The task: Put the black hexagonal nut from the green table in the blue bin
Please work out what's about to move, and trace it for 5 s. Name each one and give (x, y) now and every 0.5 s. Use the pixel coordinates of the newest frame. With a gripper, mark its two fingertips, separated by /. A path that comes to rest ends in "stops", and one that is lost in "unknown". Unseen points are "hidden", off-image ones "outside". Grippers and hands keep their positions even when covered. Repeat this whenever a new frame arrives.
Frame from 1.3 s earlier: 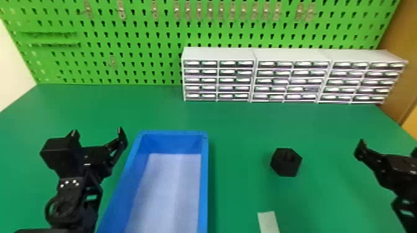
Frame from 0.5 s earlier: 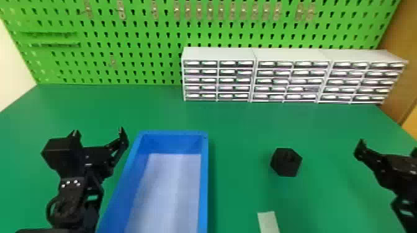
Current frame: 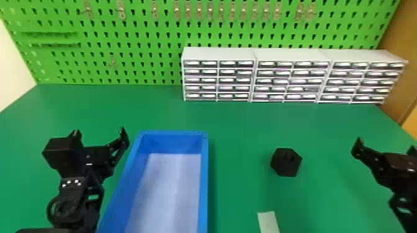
robot's left gripper: (84, 130)/(124, 128) (84, 128)/(124, 127) (84, 128)/(124, 126) (85, 127)/(125, 126) (86, 126)/(126, 125) (86, 125)/(126, 124) (86, 124)/(126, 123) (88, 121)/(128, 120) (90, 120)/(129, 120) stops
robot's right gripper: (358, 137)/(407, 145) (349, 132)/(394, 136) (340, 133)/(381, 133) (333, 138)/(373, 136) (324, 141)/(360, 137) (316, 144)/(349, 139) (311, 154)/(343, 148) (309, 155)/(340, 148) (308, 157)/(338, 151) (300, 152)/(329, 145) (285, 149)/(311, 142)

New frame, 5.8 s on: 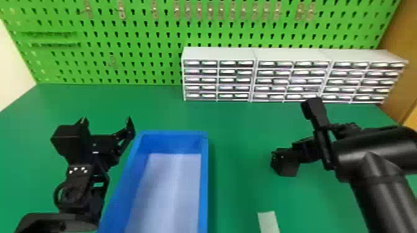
black hexagonal nut: (286, 162) (286, 162) (286, 162) (288, 163) (288, 165) (285, 166) (287, 166) (294, 159) (301, 152) (302, 129) (303, 106)
robot's left gripper: (91, 118)/(130, 118) (92, 117)/(131, 117) (93, 116)/(132, 116) (95, 115)/(134, 115) (95, 114)/(134, 115) (95, 114)/(134, 115) (95, 115)/(134, 115) (97, 116)/(135, 116) (99, 116)/(137, 116) (100, 116)/(138, 116) (102, 116)/(140, 117)
robot's right gripper: (271, 154)/(295, 146) (266, 160)/(288, 151) (263, 164)/(285, 155) (262, 169)/(284, 161) (262, 173)/(279, 166) (270, 172)/(275, 170) (273, 173)/(278, 172) (282, 168)/(288, 167) (291, 151)/(295, 150) (301, 121)/(306, 121) (311, 93)/(317, 93)

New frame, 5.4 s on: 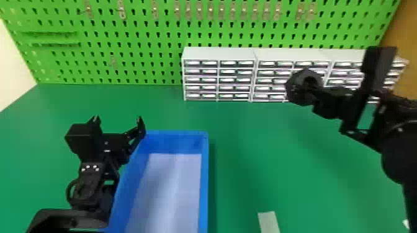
black hexagonal nut: (304, 87) (267, 94) (235, 104) (203, 114) (186, 129) (174, 140) (170, 145) (149, 190) (151, 221) (146, 229) (145, 229)
robot's left gripper: (103, 116)/(141, 117) (104, 115)/(142, 116) (103, 113)/(141, 114) (101, 108)/(139, 109) (98, 105)/(136, 105) (96, 103)/(135, 103) (96, 103)/(135, 104) (96, 103)/(135, 104) (96, 103)/(135, 104) (97, 104)/(136, 104) (99, 105)/(137, 106)
robot's right gripper: (292, 84)/(297, 84) (248, 90)/(253, 89) (211, 107)/(215, 105) (191, 115)/(195, 113) (175, 131)/(179, 128) (161, 143)/(165, 141) (157, 147)/(162, 145) (153, 155)/(170, 145) (159, 153)/(180, 141) (188, 136)/(208, 127) (217, 116)/(238, 110)

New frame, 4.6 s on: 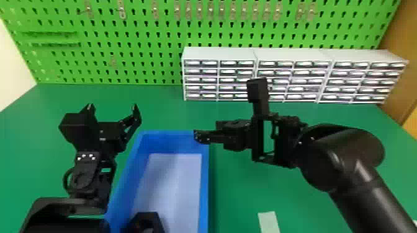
robot's left gripper: (97, 104)/(136, 105) (99, 105)/(138, 106) (100, 107)/(138, 107) (100, 108)/(138, 108) (104, 111)/(142, 112) (104, 112)/(141, 112) (103, 112)/(141, 112) (104, 116)/(142, 117) stops
robot's right gripper: (193, 132)/(213, 124) (223, 112)/(245, 106) (256, 98)/(280, 95) (279, 93)/(306, 93) (299, 97)/(330, 99) (298, 108)/(331, 111) (294, 123)/(328, 125) (291, 131)/(325, 133) stops

